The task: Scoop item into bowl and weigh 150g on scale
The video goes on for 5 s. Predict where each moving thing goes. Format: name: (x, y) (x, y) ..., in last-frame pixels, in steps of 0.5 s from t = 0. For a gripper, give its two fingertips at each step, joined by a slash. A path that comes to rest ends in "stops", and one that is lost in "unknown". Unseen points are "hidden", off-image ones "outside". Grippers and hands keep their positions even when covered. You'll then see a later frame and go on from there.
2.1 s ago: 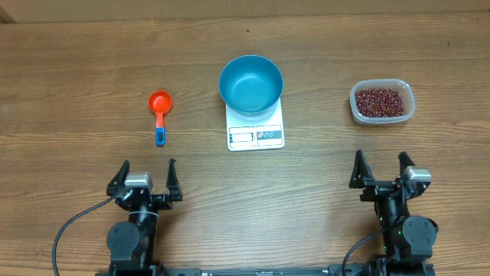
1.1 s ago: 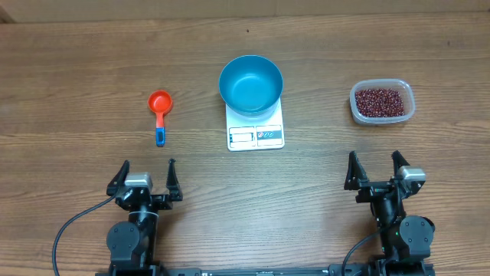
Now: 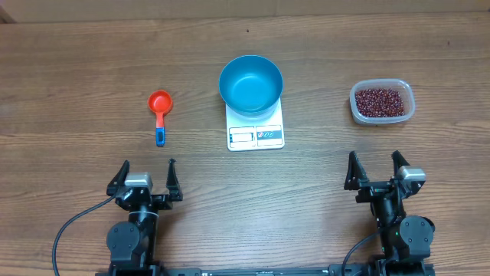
robot's left gripper: (130, 162)/(171, 161) (130, 162)/(171, 161) (130, 162)/(171, 161) (130, 162)/(171, 161) (128, 151)/(172, 154) (139, 122)/(182, 129) (156, 133)/(193, 137) (156, 130)/(185, 127) (136, 80)/(159, 76) (145, 100)/(161, 98) (148, 102)/(156, 102)

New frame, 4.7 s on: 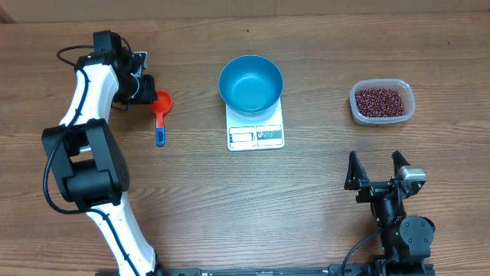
red measuring scoop with blue handle tip: (160, 113) (160, 113) (161, 110) (185, 99) (209, 88) (234, 77) (248, 76) (262, 74) (267, 75) (272, 75) (272, 74)
robot's left gripper: (144, 98)/(156, 97) (152, 102)/(152, 102) (150, 102)/(150, 101) (147, 39)/(148, 39) (195, 54)/(195, 54) (214, 70)/(214, 70) (236, 75)/(237, 75) (240, 69)/(240, 68) (243, 70)/(244, 70) (250, 75)/(250, 75) (250, 75)/(250, 75)
robot's right gripper: (353, 154)/(393, 152) (353, 154)/(393, 152) (353, 154)/(393, 152) (353, 154)/(393, 152) (353, 154)/(393, 152) (353, 153)/(393, 152) (350, 153)/(381, 153) (331, 162)/(349, 151) (317, 117)/(327, 113) (304, 90)/(304, 92) (296, 91)/(298, 96)

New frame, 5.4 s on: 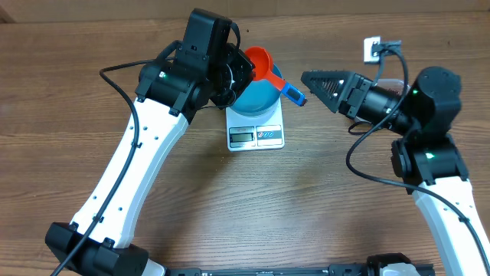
red measuring scoop with blue handle tip: (272, 73) (276, 74) (279, 75) (280, 76) (281, 77) (320, 86) (355, 93) (362, 99) (364, 102) stops
robot's left gripper: (249, 74)/(250, 74) (255, 77)/(255, 76) (257, 78)/(257, 77) (258, 78)/(258, 78) (250, 92)/(267, 64) (240, 77)/(265, 69) (262, 107)/(262, 107) (276, 140)/(276, 140) (268, 136)/(268, 136) (267, 139)/(267, 139) (263, 129)/(263, 129)
robot's right gripper: (304, 76)/(311, 75) (290, 85)/(300, 82) (283, 84)/(291, 83) (288, 84)/(290, 84) (290, 84)/(290, 84) (324, 93)/(324, 93) (367, 96)/(367, 96) (368, 102)/(368, 102) (370, 105)/(370, 105) stops

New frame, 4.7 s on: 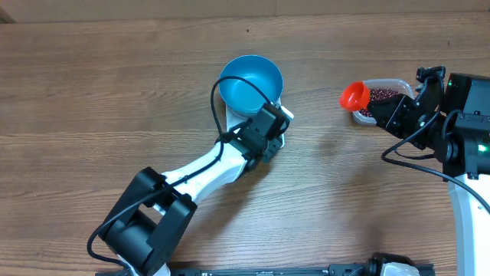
robot's left gripper: (264, 133)/(264, 133) (263, 129)/(263, 129) (262, 131)/(263, 132) (262, 134)/(262, 134) (261, 132)/(261, 132) (261, 132)/(261, 132) (261, 132)/(261, 132) (261, 132)/(261, 132) (258, 127)/(258, 127) (259, 124)/(260, 124) (253, 124)/(270, 133)

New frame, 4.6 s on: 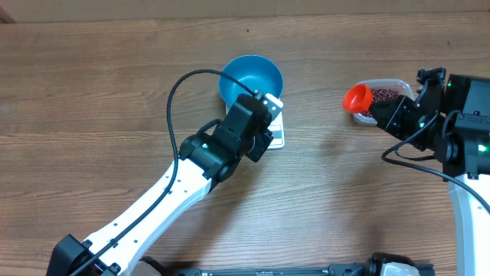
robot's left gripper: (258, 124)/(260, 126) (251, 123)/(272, 135) (245, 120)/(279, 139) (246, 117)/(282, 135) (260, 124)/(268, 128) (264, 131)/(264, 131) (266, 133)/(267, 133) (262, 132)/(262, 132) stops

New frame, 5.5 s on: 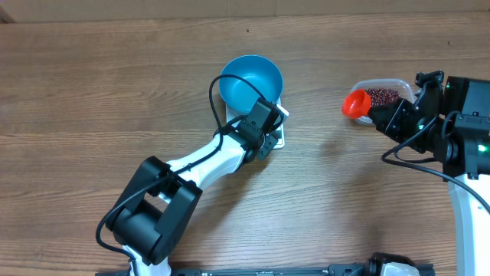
red measuring scoop with blue handle tip: (367, 110) (367, 110) (367, 110) (367, 109) (372, 101) (378, 98) stops
robot's left gripper: (261, 133)/(261, 133) (266, 126)/(266, 126) (260, 122)/(260, 122) (227, 118)/(227, 118) (169, 73)/(169, 73) (168, 69)/(168, 69) (190, 78)/(227, 88) (273, 127)/(273, 127) (265, 131)/(265, 131) (263, 133)/(263, 133) (260, 131)/(260, 131)
robot's right gripper: (372, 112)/(372, 112) (372, 112)/(372, 112) (372, 112)/(372, 112) (372, 111)/(372, 111) (374, 102)/(374, 102) (380, 101)/(380, 101) (383, 99)/(384, 99) stops

